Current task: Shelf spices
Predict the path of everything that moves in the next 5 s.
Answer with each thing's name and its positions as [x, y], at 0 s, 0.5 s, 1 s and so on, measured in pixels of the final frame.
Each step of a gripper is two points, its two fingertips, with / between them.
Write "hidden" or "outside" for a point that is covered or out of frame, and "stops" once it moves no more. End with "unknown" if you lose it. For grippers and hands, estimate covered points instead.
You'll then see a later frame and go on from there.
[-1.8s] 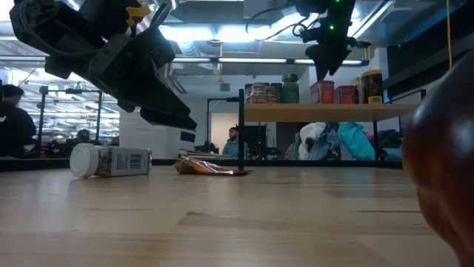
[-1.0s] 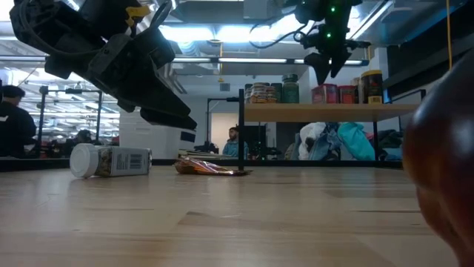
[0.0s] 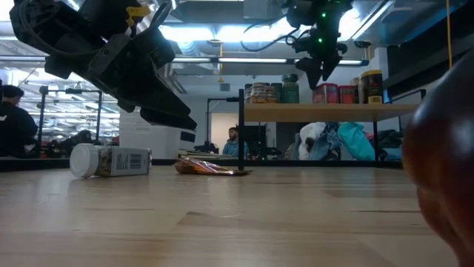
white-capped bagel seasoning jar: [111, 161] [111, 161] [111, 161] [111, 161] [111, 161] [111, 161] [111, 161] [111, 161] [109, 161] [102, 161] [91, 162]
robot's left gripper: [196, 126]/[188, 114] [196, 126]/[188, 114] [195, 126]/[188, 114] [196, 126]/[188, 114] [196, 126]/[188, 113] [196, 125]/[188, 113] [195, 126]/[187, 115] [186, 137]/[180, 122] [164, 147]/[162, 139] [81, 159]/[76, 157] [74, 164]/[68, 161]
robot's right gripper: [312, 89]/[324, 81] [315, 89]/[328, 80] [319, 66]/[329, 58] [333, 87]/[341, 75] [332, 90]/[342, 78] [322, 88]/[333, 78] [314, 80]/[325, 71] [299, 53]/[309, 54] [285, 65]/[292, 73] [279, 69]/[289, 78] [279, 69]/[289, 77]

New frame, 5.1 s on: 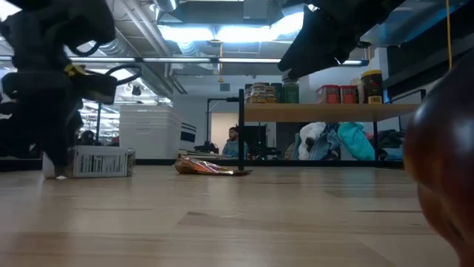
white-capped bagel seasoning jar: [90, 162] [90, 161] [106, 133] [118, 110] [127, 101] [135, 92] [144, 85] [152, 82] [160, 81] [166, 84] [168, 91]
robot's left gripper: [71, 168]/[65, 166] [75, 178]/[69, 177] [86, 156]/[80, 152] [110, 124]/[103, 115] [112, 123]/[104, 114] [119, 119]/[111, 108] [138, 105]/[134, 87] [142, 102]/[140, 83] [149, 100]/[147, 82] [156, 100]/[156, 84] [155, 92]/[152, 68]
robot's right gripper: [278, 69]/[289, 77] [279, 69]/[289, 78] [279, 66]/[287, 78] [245, 60]/[257, 72] [204, 87]/[215, 101] [175, 44]/[182, 55] [157, 101]/[160, 61] [160, 100]/[158, 69] [162, 98]/[163, 74] [167, 99]/[167, 75] [171, 105]/[172, 81]

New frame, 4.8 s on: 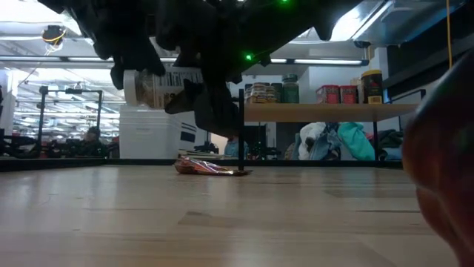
white-capped bagel seasoning jar: [170, 88] [163, 96] [156, 103] [148, 111] [156, 99] [164, 119] [168, 131] [165, 123] [164, 122] [165, 122] [165, 125]
robot's left gripper: [163, 98]/[163, 75] [152, 50]/[151, 29] [154, 65]/[153, 49] [131, 96]/[129, 82] [128, 121]/[120, 100] [156, 112]/[150, 90] [150, 126]/[143, 107] [167, 110]/[157, 92] [180, 101]/[170, 84] [177, 102]/[169, 92] [165, 121]/[151, 113]
robot's right gripper: [170, 105]/[170, 81] [170, 104]/[178, 92] [148, 117]/[159, 123] [136, 113]/[149, 118] [143, 101]/[154, 107] [144, 125]/[155, 127] [150, 141]/[161, 139] [144, 126]/[155, 127] [144, 124]/[154, 126] [145, 125]/[155, 127] [146, 132]/[156, 132]

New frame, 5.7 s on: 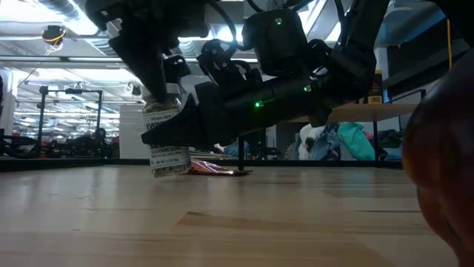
white-capped bagel seasoning jar: [166, 130] [167, 133] [158, 135] [175, 92] [212, 22] [261, 29] [255, 39] [236, 80] [223, 125] [219, 137] [220, 138]
robot's left gripper: [178, 112]/[165, 102] [177, 122]/[164, 114] [176, 125]/[165, 120] [174, 90]/[163, 82] [207, 19]/[203, 8] [259, 22]/[262, 16] [264, 54]/[266, 51] [224, 60]/[218, 51] [224, 134]/[214, 130] [224, 137]/[213, 131] [226, 52]/[218, 42]
robot's right gripper: [146, 133]/[157, 134] [147, 136]/[157, 136] [147, 136]/[159, 137] [189, 110]/[194, 113] [254, 76]/[253, 77] [283, 59]/[274, 74] [317, 44]/[299, 75] [320, 35]/[303, 72] [327, 33]/[304, 71] [331, 31]/[304, 70] [343, 17]/[307, 71]

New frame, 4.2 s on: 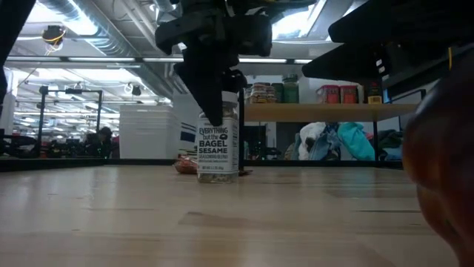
white-capped bagel seasoning jar: [218, 137] [219, 138] [220, 138] [220, 138] [220, 138] [220, 138] [220, 138] [223, 135] [233, 126] [268, 98] [303, 69]
robot's left gripper: [228, 134]/[217, 130] [233, 117]/[222, 108] [201, 23]/[194, 12] [155, 12]/[151, 0] [148, 17]/[143, 6] [143, 18]/[139, 6] [143, 18]/[138, 7] [144, 18]/[139, 6] [144, 17]/[139, 6] [145, 20]/[141, 9] [151, 22]/[148, 11]
robot's right gripper: [329, 33]/[304, 71] [332, 31]/[304, 70] [340, 3]/[305, 65] outside/[242, 12] [201, 19]/[220, 52] [205, 73]/[222, 95] [205, 105]/[220, 120] [213, 123]/[220, 130] [225, 104]/[230, 110] [274, 34]/[276, 41] [302, 50]/[304, 53]

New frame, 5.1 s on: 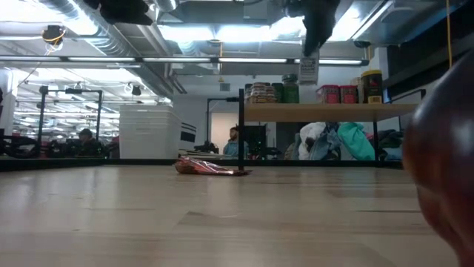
white-capped bagel seasoning jar: [310, 64] [314, 68] [314, 74] [312, 80] [310, 86] stops
robot's left gripper: [152, 22]/[148, 11] [160, 20]/[157, 7] [159, 29]/[158, 15] [165, 38]/[164, 25] [164, 40]/[164, 26] stops
robot's right gripper: [305, 56]/[308, 59] [312, 64]/[314, 67] [313, 65]/[313, 67] [310, 81]/[310, 82] [308, 90]/[306, 91] [307, 89]/[305, 91] [310, 91]/[308, 92] [308, 91]/[306, 91] [305, 92]/[304, 92] [314, 94]/[311, 91] [310, 93]/[308, 92]

